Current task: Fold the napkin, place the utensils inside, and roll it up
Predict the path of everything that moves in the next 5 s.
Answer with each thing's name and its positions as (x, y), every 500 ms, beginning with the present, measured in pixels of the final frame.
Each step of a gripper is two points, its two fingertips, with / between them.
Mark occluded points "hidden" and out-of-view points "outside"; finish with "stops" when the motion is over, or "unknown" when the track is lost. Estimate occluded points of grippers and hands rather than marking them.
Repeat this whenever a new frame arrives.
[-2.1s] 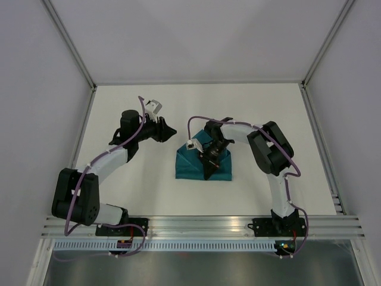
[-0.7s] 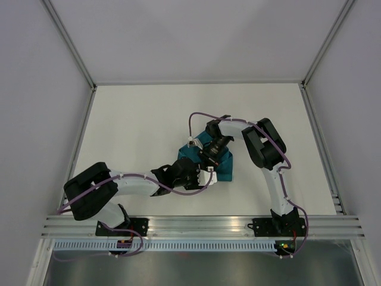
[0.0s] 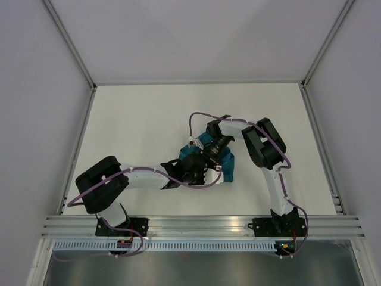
robot's left gripper: (203, 176)/(203, 177) (204, 181)/(204, 182) (205, 182)/(205, 183) (206, 183)/(206, 183) (207, 182)/(207, 182) (207, 181)/(207, 181) (206, 182)/(206, 182) (206, 182)/(206, 182) (201, 175)/(203, 176) (186, 137)/(190, 139) (174, 129)/(181, 134)
robot's right gripper: (206, 179)/(206, 178) (208, 182)/(208, 179) (209, 170)/(211, 165) (218, 149)/(222, 145) (228, 144)/(231, 137) (214, 178)/(214, 167) (210, 184)/(209, 174) (208, 182)/(208, 179) (206, 180)/(206, 178) (206, 179)/(206, 177) (206, 177)/(206, 176)

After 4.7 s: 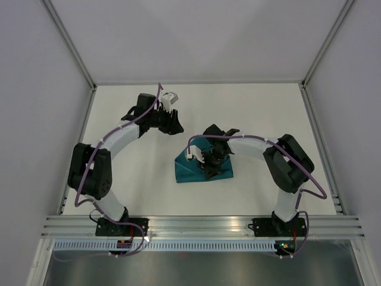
teal cloth napkin: (204, 162) (206, 162) (208, 163) (208, 163) (209, 163) (209, 163) (210, 164) stops
robot's left gripper: (179, 128)/(183, 130) (176, 136)/(183, 142) (187, 158)/(190, 168) (200, 176)/(200, 187) (204, 172)/(205, 181) (206, 178)/(206, 178) stops
robot's right gripper: (206, 178)/(206, 176) (207, 177)/(207, 176) (209, 179)/(209, 178) (209, 179)/(209, 178) (209, 179)/(209, 178) (210, 179)/(210, 177) (213, 173)/(214, 168) (225, 155)/(228, 149) (228, 161)/(231, 151) (213, 180)/(213, 168) (211, 185)/(210, 175)

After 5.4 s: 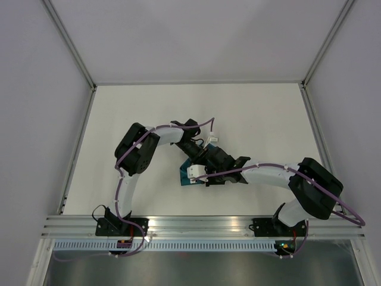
robot's left gripper: (206, 176)/(207, 177) (194, 145)/(197, 148) (183, 131)/(188, 135) (187, 143)/(192, 150) (196, 164)/(198, 174) (203, 175)/(204, 186) (207, 178)/(207, 181) (209, 181)/(209, 181) (211, 182)/(211, 182) (211, 179)/(211, 179) (211, 178)/(211, 178)
robot's right gripper: (210, 180)/(210, 178) (209, 179)/(209, 178) (209, 178)/(209, 176) (209, 180)/(209, 179) (209, 181)/(209, 180) (209, 181)/(210, 180) (210, 181)/(210, 180) (211, 180)/(212, 177) (220, 153)/(223, 149) (230, 142)/(235, 137) (221, 163)/(224, 152)

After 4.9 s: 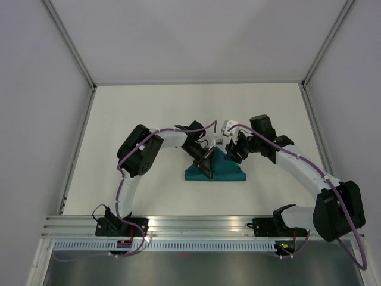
robot's left gripper: (211, 178)/(211, 178) (211, 177)/(211, 177) (210, 177)/(210, 177) (209, 176)/(210, 176) (197, 154)/(200, 154) (182, 129)/(186, 132) (194, 147)/(198, 153) (201, 165)/(202, 175) (210, 171)/(211, 182) (214, 174)/(214, 176) (215, 176)/(215, 177)
robot's right gripper: (225, 157)/(228, 147) (213, 181)/(213, 169) (214, 182)/(214, 170) (213, 177)/(213, 174) (213, 175)/(213, 172) (212, 172)/(213, 171) (214, 175)/(214, 174) (215, 176)/(215, 175) (215, 176)/(215, 176) (215, 176)/(216, 176) (217, 176)/(218, 174)

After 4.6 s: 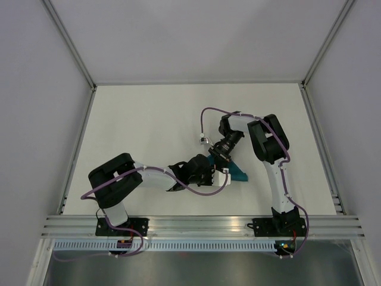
robot's left gripper: (214, 175)/(214, 176) (215, 176)/(215, 177) (214, 176)/(214, 177) (214, 174)/(214, 175) (212, 173)/(212, 174) (209, 175)/(209, 175) (208, 174)/(209, 175) (203, 158)/(206, 159) (189, 136)/(193, 138) (185, 141)/(191, 149) (200, 155)/(203, 166)
robot's right gripper: (216, 176)/(217, 176) (217, 174)/(219, 171) (229, 152)/(232, 148) (237, 150)/(241, 142) (219, 171)/(220, 160) (215, 176)/(215, 165) (215, 174)/(215, 170) (214, 173)/(214, 170) (214, 172)/(214, 169) (215, 172)/(215, 170) (217, 176)/(217, 175)

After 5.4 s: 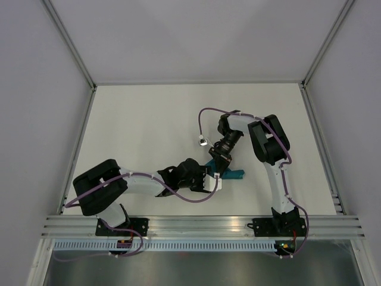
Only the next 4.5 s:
robot's left gripper: (207, 170)/(208, 182) (212, 170)/(212, 177) (212, 177)/(212, 178) (213, 179)/(213, 180) (214, 176)/(214, 177) (213, 175)/(213, 175) (211, 177)/(211, 178) (210, 178)/(211, 178) (210, 177)/(211, 178) (204, 161)/(207, 163)
robot's right gripper: (218, 176)/(218, 175) (219, 177)/(219, 176) (220, 177)/(220, 175) (227, 152)/(229, 148) (234, 144)/(238, 137) (227, 158)/(229, 149) (217, 176)/(217, 166) (215, 181)/(214, 171) (215, 178)/(214, 175) (214, 176)/(213, 174)

